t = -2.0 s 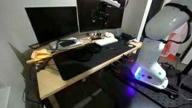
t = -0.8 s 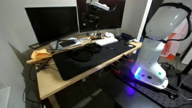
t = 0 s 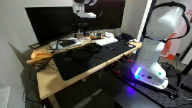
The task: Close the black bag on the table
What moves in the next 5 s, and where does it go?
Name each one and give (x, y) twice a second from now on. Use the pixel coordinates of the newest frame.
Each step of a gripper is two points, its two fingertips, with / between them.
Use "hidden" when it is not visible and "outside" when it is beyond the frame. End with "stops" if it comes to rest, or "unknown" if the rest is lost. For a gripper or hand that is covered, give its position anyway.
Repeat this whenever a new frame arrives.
gripper: (84, 36)/(76, 37) (83, 38)/(75, 39) (82, 42)/(74, 44) (80, 48)/(72, 51) (80, 53)/(72, 57) (81, 55)/(73, 59) (82, 56)/(75, 59) (82, 57)/(77, 60) (79, 59)/(78, 59) (79, 57)/(78, 57) (81, 56)/(81, 56)

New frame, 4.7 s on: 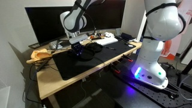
round black zip case: (88, 52) (89, 51) (90, 50) (91, 48) (92, 46) (92, 44) (92, 44) (92, 44) (93, 45) (94, 45) (94, 47)
gripper: (80, 57)/(80, 57) (82, 55)/(81, 55) (83, 51)/(82, 51) (85, 47)/(85, 47) (89, 40)/(89, 40) (92, 36)/(92, 36) (94, 36)/(94, 36) (95, 36)/(95, 36) (97, 37)/(97, 37) (99, 38)/(98, 37) (101, 39)/(100, 36)

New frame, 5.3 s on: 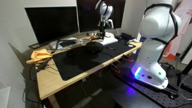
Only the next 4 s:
gripper: (103, 39)/(101, 37) (103, 39)/(102, 37) (99, 38)/(99, 38) (94, 39)/(94, 39) (92, 40)/(90, 40) (93, 41)/(90, 40) (93, 41)/(89, 40) (95, 40)/(88, 40) (95, 40)/(88, 40)

